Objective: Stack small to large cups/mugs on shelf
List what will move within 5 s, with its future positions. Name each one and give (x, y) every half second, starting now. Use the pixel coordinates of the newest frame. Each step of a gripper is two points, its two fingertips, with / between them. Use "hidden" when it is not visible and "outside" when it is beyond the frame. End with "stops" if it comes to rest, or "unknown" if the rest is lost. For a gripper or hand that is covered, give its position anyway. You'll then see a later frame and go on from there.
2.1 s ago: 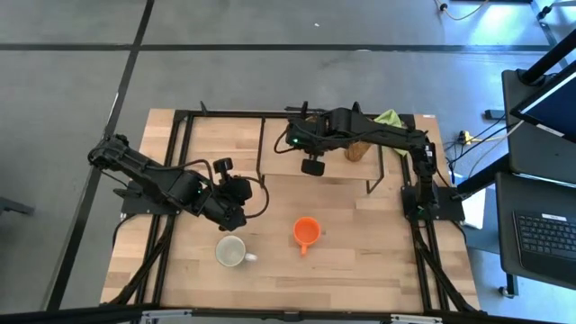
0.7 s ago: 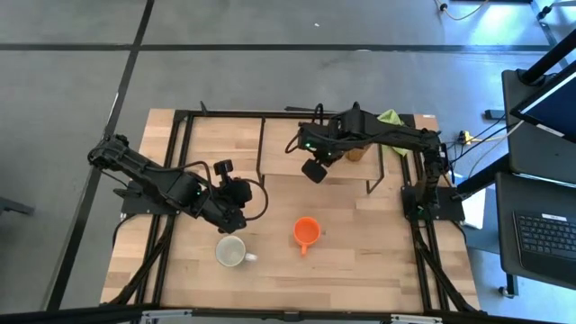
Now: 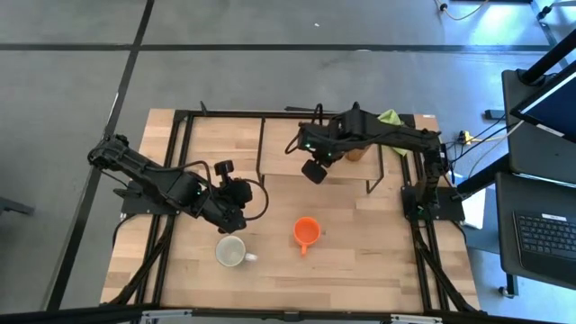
robot's left gripper: (250, 188)/(251, 192) (250, 188)/(251, 192) (250, 188)/(251, 192) (250, 188)/(251, 192) (250, 188)/(251, 192) (250, 188)/(251, 192) (253, 188)/(254, 192) (251, 204)/(251, 208) (225, 221)/(226, 224) (210, 242)/(213, 244) (211, 248)/(218, 250)
robot's right gripper: (320, 158)/(321, 156) (323, 158)/(324, 157) (321, 153)/(324, 148) (322, 147)/(326, 142) (320, 143)/(323, 138) (320, 143)/(324, 138) (319, 142)/(322, 136) (311, 183)/(312, 175) (330, 199)/(333, 191) (333, 201)/(336, 193) (333, 203)/(337, 195)

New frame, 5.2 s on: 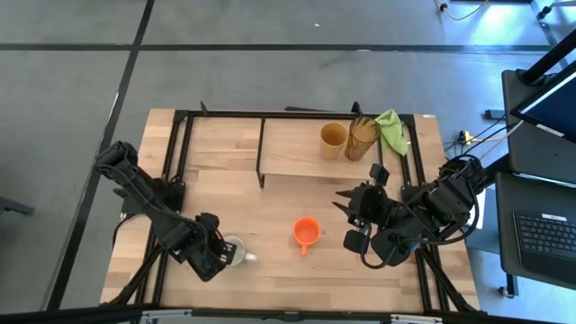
grey and white mug: (232, 251) (232, 252) (234, 255) (249, 241) (255, 234) (255, 230) (255, 230) (255, 230) (254, 231) (259, 221) (274, 192)
robot's left gripper: (212, 247)/(219, 249) (215, 248)/(221, 250) (224, 244)/(225, 245) (249, 224)/(249, 225) (254, 216)/(254, 219) (251, 204)/(253, 209) (232, 223)/(237, 225) (240, 227)/(246, 228) (241, 227)/(244, 228) (245, 222)/(246, 223) (258, 191)/(259, 191)
robot's right gripper: (333, 203)/(337, 195) (333, 202)/(337, 194) (333, 197)/(337, 189) (333, 197)/(337, 189) (333, 197)/(337, 189) (333, 198)/(337, 190) (332, 192)/(337, 184) (333, 191)/(337, 182) (336, 183)/(340, 175) (363, 142)/(369, 135) (367, 126)/(374, 120)

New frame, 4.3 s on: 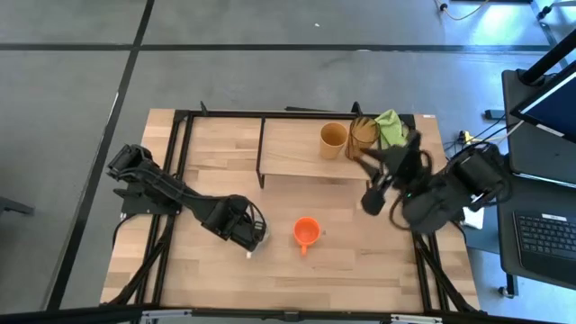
grey and white mug: (253, 233) (268, 204) (281, 178) (287, 162) (292, 147) (292, 141) (296, 142) stops
robot's left gripper: (243, 226)/(244, 226) (255, 208)/(256, 208) (265, 161)/(266, 161) (268, 137)/(268, 137) (277, 138)/(278, 138) (277, 129)/(278, 130) (282, 130)/(282, 130) stops
robot's right gripper: (351, 160)/(356, 152) (367, 126)/(373, 119) (374, 131)/(380, 126) (374, 140)/(380, 136) stops

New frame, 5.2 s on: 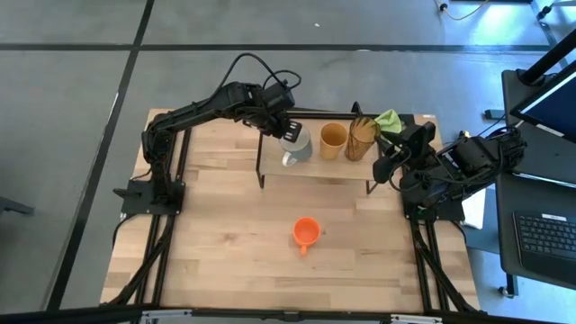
robot's left gripper: (283, 133)/(284, 133) (284, 134)/(286, 135) (285, 133)/(288, 134) (277, 135)/(280, 137) (275, 147)/(275, 147) (285, 160)/(285, 160) (292, 157)/(292, 157) (292, 157)/(292, 157) (296, 159)/(296, 159) (286, 153)/(286, 153) (282, 144)/(282, 144)
robot's right gripper: (375, 138)/(381, 133) (375, 138)/(381, 133) (376, 137)/(382, 133) (376, 138)/(382, 134) (376, 138)/(382, 134) (376, 140)/(382, 136) (376, 140)/(382, 135) (376, 140)/(382, 135) (376, 141)/(382, 136) (372, 149)/(377, 144) (334, 164)/(334, 163)

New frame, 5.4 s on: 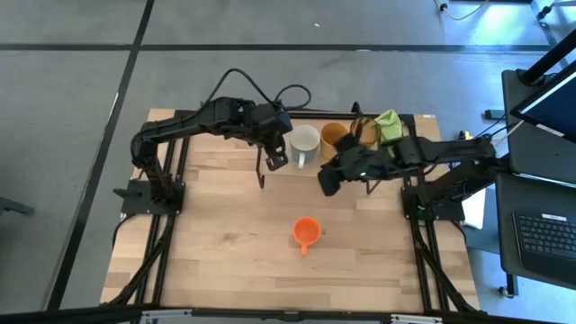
robot's left gripper: (283, 143)/(283, 143) (263, 148)/(263, 148) (255, 158)/(255, 158) (255, 158)/(255, 158) (255, 158)/(255, 158) (256, 162)/(256, 162) (267, 196)/(267, 196) (279, 215)/(282, 218) (294, 225)/(298, 228) stops
robot's right gripper: (322, 167)/(323, 167) (314, 163)/(314, 163) (309, 156)/(309, 156) (310, 153)/(310, 153) (308, 151)/(308, 151) (305, 165)/(307, 163) (335, 216)/(339, 212) (346, 218)/(357, 211) (353, 223)/(363, 215) stops

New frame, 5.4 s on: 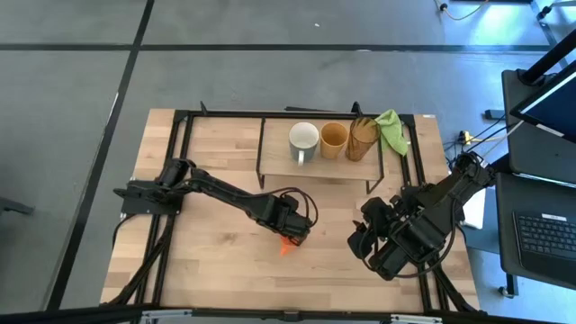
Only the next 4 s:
small orange mug: (292, 234) (284, 224) (275, 179) (268, 149) (272, 147) stops
robot's left gripper: (283, 223)/(286, 225) (277, 214)/(277, 214) (264, 171)/(264, 171) (255, 138)/(256, 138) (262, 136)/(262, 136) (267, 136)/(267, 136) stops
robot's right gripper: (354, 222)/(364, 213) (355, 219)/(365, 210) (354, 205)/(364, 196) (352, 201)/(363, 192) stops

